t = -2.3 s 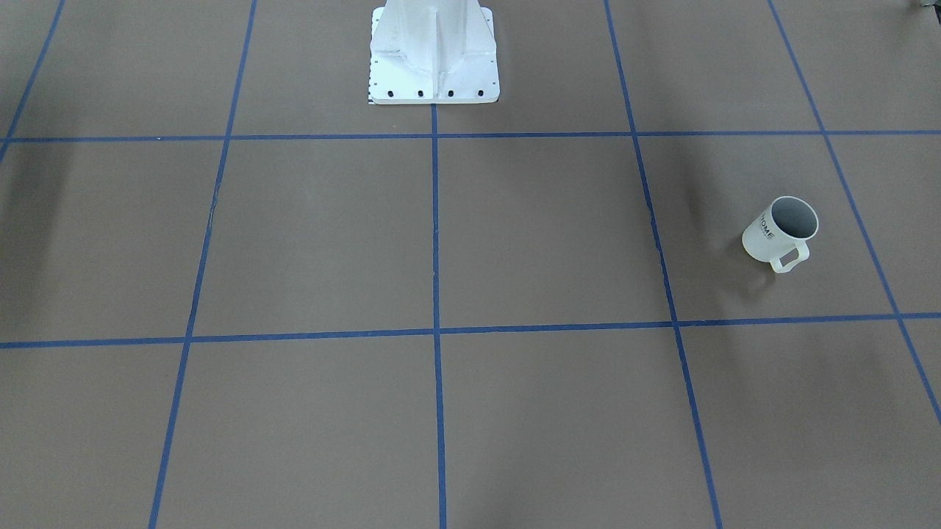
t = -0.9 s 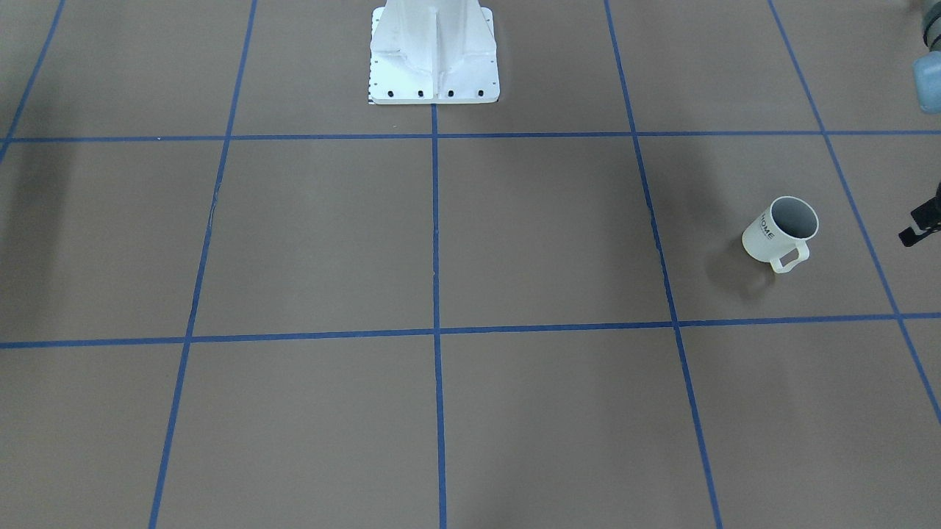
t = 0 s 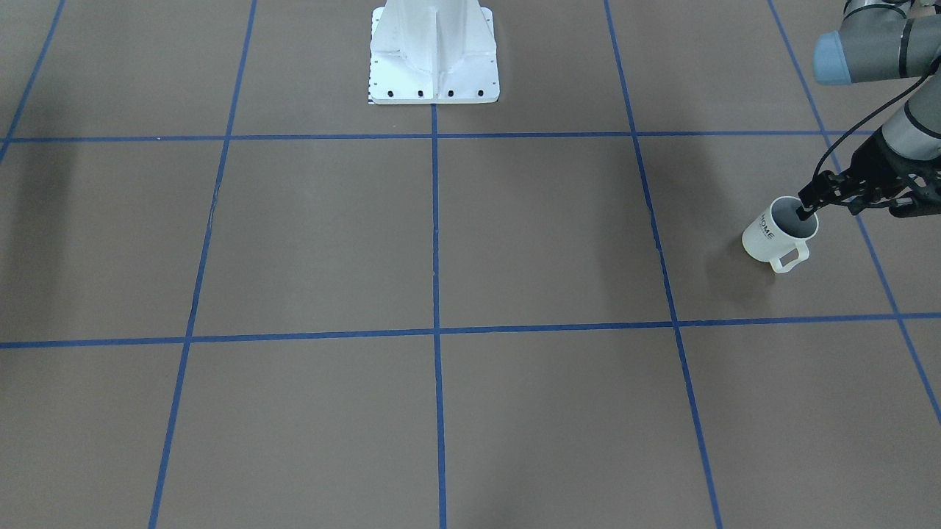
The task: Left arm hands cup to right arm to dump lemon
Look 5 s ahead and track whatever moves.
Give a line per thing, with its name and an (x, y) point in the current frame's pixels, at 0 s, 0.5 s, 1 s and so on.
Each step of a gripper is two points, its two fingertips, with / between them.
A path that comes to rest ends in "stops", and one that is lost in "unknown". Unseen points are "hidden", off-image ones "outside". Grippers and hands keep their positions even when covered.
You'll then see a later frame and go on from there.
white HOME mug: (781, 232) (775, 231) (769, 230) (765, 230) (768, 237) (714, 255) (660, 273) (606, 292) (541, 290) (475, 285) (434, 276)
yellow-green lemon: hidden hidden hidden hidden hidden hidden hidden (595, 295) (538, 291) (473, 287) (432, 277)
robot's left gripper: (849, 213)/(801, 218) (835, 217)/(788, 222) (819, 225)/(792, 227) (791, 217)/(790, 217) (802, 225)/(800, 226) (794, 248)/(792, 248) (735, 266)/(733, 267) (637, 268)/(635, 270) (559, 272)/(558, 274) (501, 267)/(499, 269) (456, 254)/(454, 256)
robot's right gripper: outside outside outside outside outside (75, 273)/outside (229, 277)/(159, 311) (328, 241)/(267, 278) (396, 217)/(340, 246) (414, 209)/(360, 235) (421, 207)/(368, 233)

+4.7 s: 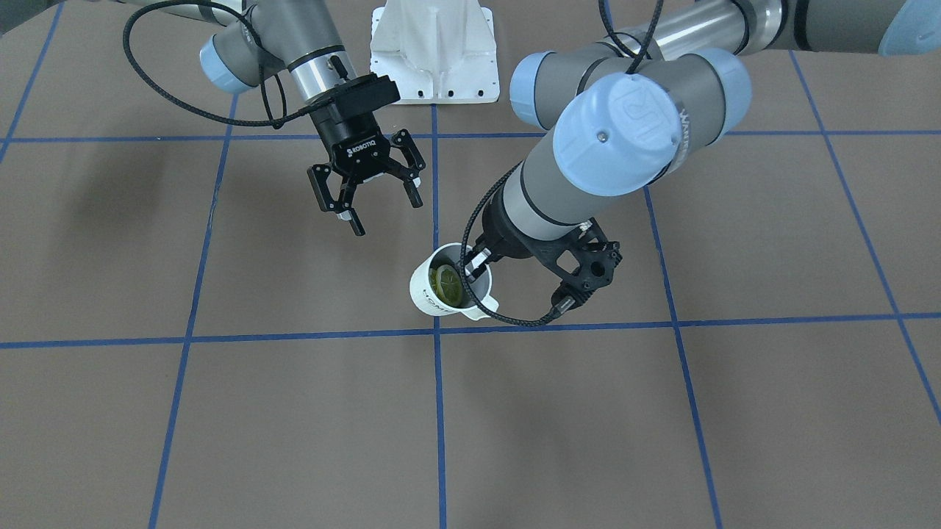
white HOME mug: (448, 284) (424, 271) (410, 251) (401, 235) (397, 226) (394, 221) (393, 217) (391, 215) (384, 215) (253, 223) (121, 231)
yellow-green lemon: (447, 285) (422, 272) (407, 253) (398, 237) (392, 227) (391, 223) (390, 221) (390, 220) (386, 221) (249, 223) (113, 226)
robot's left gripper: (477, 261)/(475, 262) (449, 250)/(447, 251) (436, 229)/(434, 231) (429, 219)/(427, 220) (423, 208)/(421, 210) (419, 202)/(418, 203) (420, 201)/(416, 203) (438, 191)/(398, 212) (461, 202)/(409, 231) (513, 237)/(463, 269) (556, 258)/(509, 291)
robot's right gripper: (418, 208)/(365, 234) (421, 207)/(368, 233) (420, 208)/(367, 235) (419, 211)/(366, 237) (419, 213)/(365, 239) (419, 214)/(365, 240) (420, 215)/(369, 240) (422, 217)/(372, 240) (418, 217)/(368, 241) (342, 233)/(285, 253) (169, 271)/(98, 282)

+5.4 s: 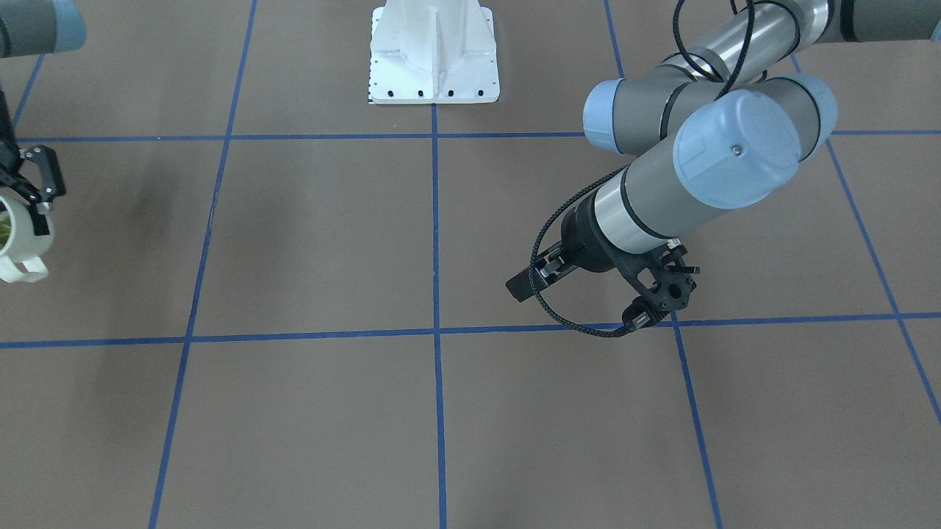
robot's right gripper: (38, 239)/outside outside outside outside outside outside outside outside outside outside outside

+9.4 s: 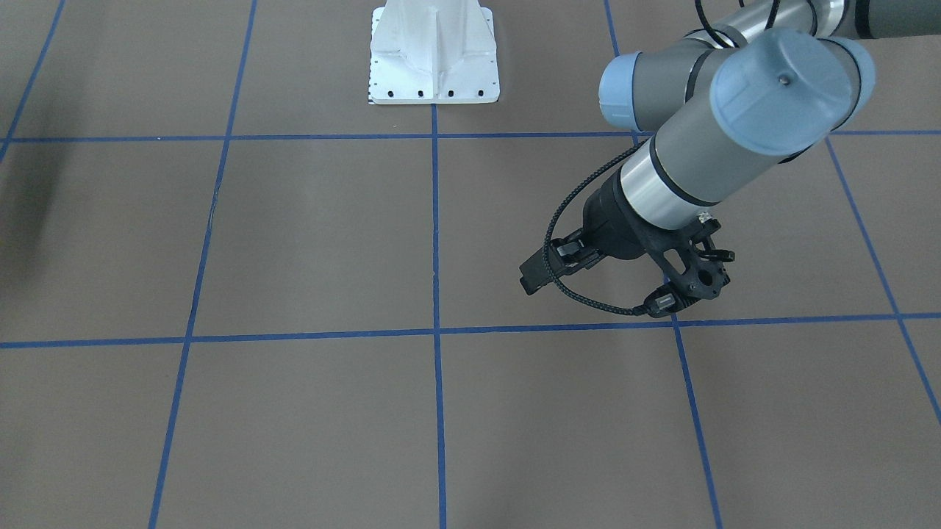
white HOME mug: hidden hidden (85, 335) (155, 313) (251, 282) (312, 262) (329, 256) (346, 251) stops
robot's left gripper: (581, 265)/(527, 287) (583, 265)/(528, 286) (581, 265)/(527, 286) (564, 260)/(508, 280) (535, 255)/(476, 273) (521, 252)/(460, 266) (493, 237)/(430, 239) (446, 231)/(380, 226) (429, 247)/(368, 243) (415, 252)/(376, 249) (405, 249)/(376, 247)
robot's right gripper: outside outside (78, 345)/outside (231, 326)/(155, 332) (304, 296)/(236, 298) (345, 271)/(282, 270) (367, 266)/(306, 265) (380, 263)/(319, 261) stops

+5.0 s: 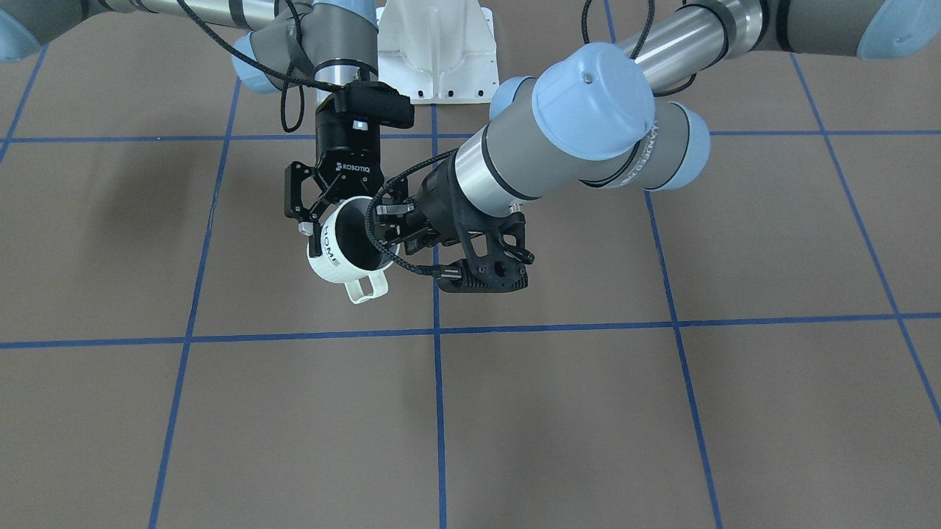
white HOME mug: (351, 245) (351, 246) (351, 246) (353, 249) (362, 260) (407, 291) (468, 331) (629, 410) (710, 391) (780, 359) (828, 338)
robot's left gripper: (405, 249)/(376, 247) (397, 246)/(375, 244) (391, 245)/(381, 245) (388, 245)/(386, 245) (397, 255)/(394, 255) (425, 280)/(422, 280) (510, 323)/(508, 323) (660, 390)/(658, 391) (784, 425)/(782, 426) (842, 383)/(840, 383) (862, 310)/(860, 310)
robot's right gripper: (381, 260)/(319, 258) (381, 260)/(319, 259) (382, 259)/(318, 258) (385, 257)/(315, 255) (383, 257)/(313, 256) (381, 258)/(311, 256) (382, 255)/(311, 254) (354, 282)/(274, 290) (264, 330)/(170, 353) (182, 324)/(91, 353) (96, 293)/(17, 318)

